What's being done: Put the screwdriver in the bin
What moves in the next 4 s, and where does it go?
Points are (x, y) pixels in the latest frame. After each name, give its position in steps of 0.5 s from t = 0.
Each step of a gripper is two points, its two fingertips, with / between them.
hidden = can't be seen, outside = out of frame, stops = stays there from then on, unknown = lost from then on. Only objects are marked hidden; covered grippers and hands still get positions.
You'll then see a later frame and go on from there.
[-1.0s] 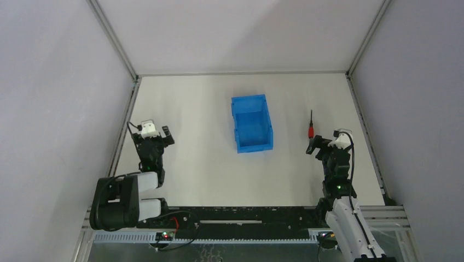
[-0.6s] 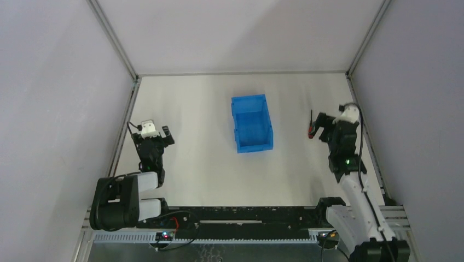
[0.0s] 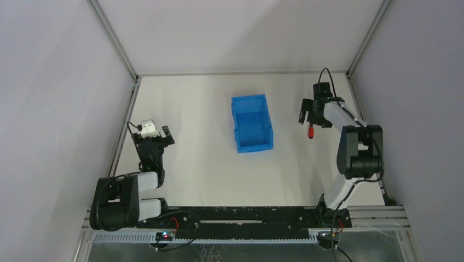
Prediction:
red-handled screwdriver: (311, 125) (310, 124) (318, 116) (290, 100) (250, 111) (252, 127) (257, 126) stops
right gripper: (301, 122)/(317, 125) (307, 125)/(312, 127) (315, 118)/(320, 120) (287, 106)/(293, 107) (250, 118)/(255, 116) (250, 131)/(256, 129) (250, 123)/(263, 121) (270, 107)/(282, 106) (312, 107)/(325, 109)

